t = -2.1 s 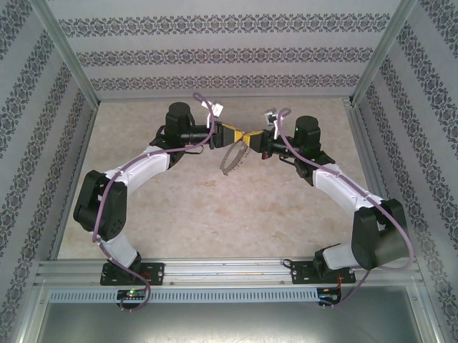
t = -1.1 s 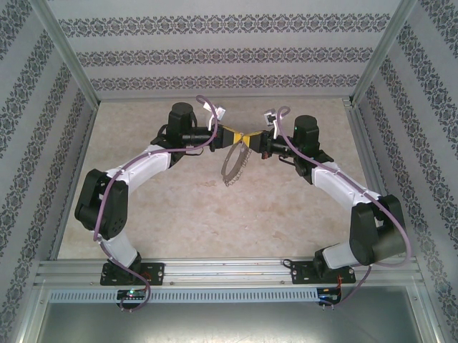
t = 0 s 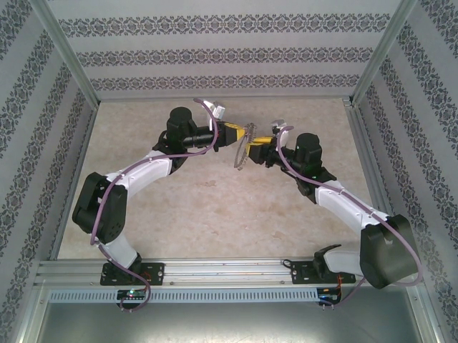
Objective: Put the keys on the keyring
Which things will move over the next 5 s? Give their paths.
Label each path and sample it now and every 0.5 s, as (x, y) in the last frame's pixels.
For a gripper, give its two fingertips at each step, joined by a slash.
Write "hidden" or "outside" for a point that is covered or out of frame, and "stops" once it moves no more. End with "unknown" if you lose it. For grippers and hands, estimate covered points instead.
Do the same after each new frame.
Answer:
metal hoop with small keyrings: (245, 146) (241, 146) (238, 145) (238, 144) (238, 144) (235, 141) (241, 147) (241, 147) (238, 146) (237, 143) (243, 140)
purple-headed key: (248, 139) (246, 137) (244, 136) (242, 136) (241, 135) (240, 132) (240, 135) (240, 134) (239, 133) (240, 130) (246, 127)
robot's left gripper: (244, 131)/(244, 131) (244, 131)/(244, 131) (243, 130)/(243, 130) (242, 127)/(242, 127) (239, 126)/(239, 126) (238, 121)/(238, 121) (239, 122)/(239, 123) (239, 124)/(240, 124) (239, 123)/(239, 123) (237, 121)/(238, 122) (220, 108)/(235, 119)
robot's right gripper: (247, 145)/(254, 141) (242, 143)/(250, 139) (242, 138)/(246, 135) (243, 138)/(243, 138) (237, 142)/(237, 141) (235, 141)/(241, 137) (249, 129)/(254, 126) (243, 126)/(246, 124) (242, 123)/(242, 123) (242, 121)/(242, 121) (250, 120)/(250, 119)

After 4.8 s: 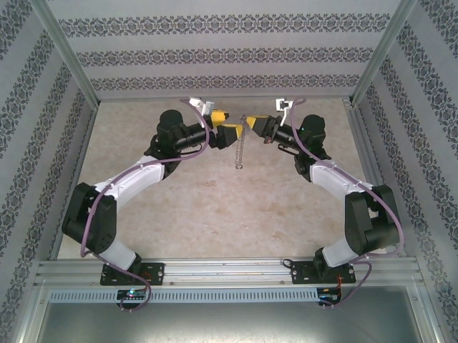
metal hoop with small keyrings: (241, 142) (244, 138) (238, 129) (243, 118) (244, 122) (236, 128) (233, 130) (235, 132) (229, 131) (223, 131) (231, 133)
purple-headed key: (244, 127) (248, 126) (247, 117) (249, 107) (245, 109) (236, 115) (232, 116) stops
robot's left gripper: (228, 115)/(241, 127) (215, 99)/(232, 109) (217, 84)/(232, 93) (222, 89)/(229, 90) (223, 102)/(233, 100) (225, 113)/(230, 111) (226, 109)/(229, 107) stops
robot's right gripper: (248, 119)/(249, 119) (249, 116)/(249, 116) (246, 105)/(246, 105) (251, 92)/(251, 92) (250, 93)/(250, 93) (239, 103)/(239, 103) (234, 105)/(234, 105) stops

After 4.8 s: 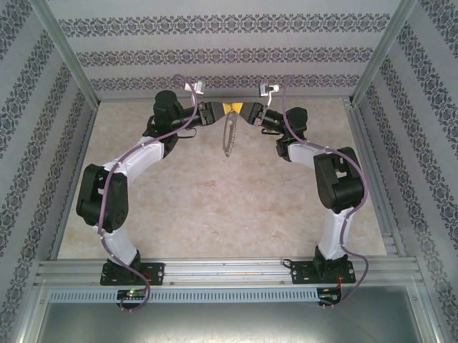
purple-headed key: (232, 118) (231, 118) (232, 118) (234, 119) (235, 119) (236, 121) (237, 123) stops
robot's left gripper: (228, 109)/(230, 108) (229, 109)/(230, 109) (229, 110)/(230, 110) (231, 108)/(231, 108) (232, 108)/(232, 108) (237, 117)/(237, 118) stops
robot's right gripper: (233, 106)/(233, 106) (233, 105)/(232, 105) (232, 106)/(232, 106) (247, 104)/(246, 105) (240, 122)/(244, 121) (236, 131)/(243, 127) (237, 133)/(244, 128) (237, 132)/(237, 132) stops

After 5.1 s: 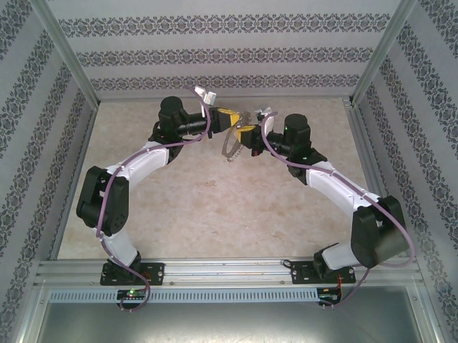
robot's right gripper: (237, 132)/(237, 132) (235, 133)/(235, 133) (232, 131)/(232, 131) (231, 132)/(231, 131) (232, 134)/(232, 134) (232, 134)/(232, 134) (245, 129)/(250, 127) (247, 105)/(250, 105) (237, 108)/(239, 108) (234, 110)/(235, 110) (234, 109)/(234, 109)

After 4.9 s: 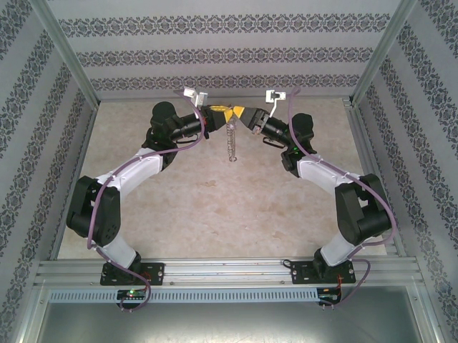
metal hoop with small keyrings: (231, 134) (232, 134) (234, 136) (237, 132) (237, 132) (235, 136) (233, 136) (233, 139) (233, 138) (233, 144) (231, 143)
robot's left gripper: (232, 112)/(232, 112) (231, 111)/(232, 112) (227, 108)/(235, 118) (222, 104)/(233, 116) (220, 99)/(230, 110) (227, 110)/(232, 116) (230, 111)/(233, 116) stops

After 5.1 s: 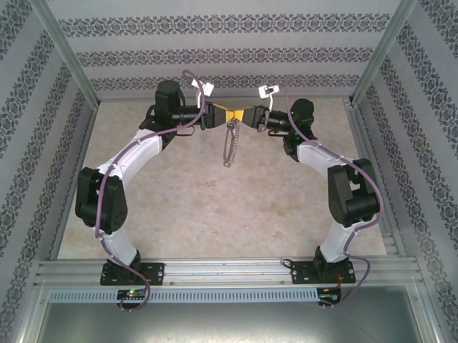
metal hoop with small keyrings: (231, 143) (233, 142) (231, 141) (232, 140) (231, 137) (230, 132) (229, 130) (230, 131) (231, 132) (229, 132) (227, 133)
robot's right gripper: (234, 113)/(234, 113) (234, 113)/(234, 113) (235, 112)/(235, 111) (255, 105)/(257, 105) (245, 125)/(250, 123) (232, 132)/(238, 128) (228, 130)/(234, 125) (228, 125)/(232, 122) (230, 124)/(231, 123) (231, 125)/(231, 125) (233, 127)/(233, 127)

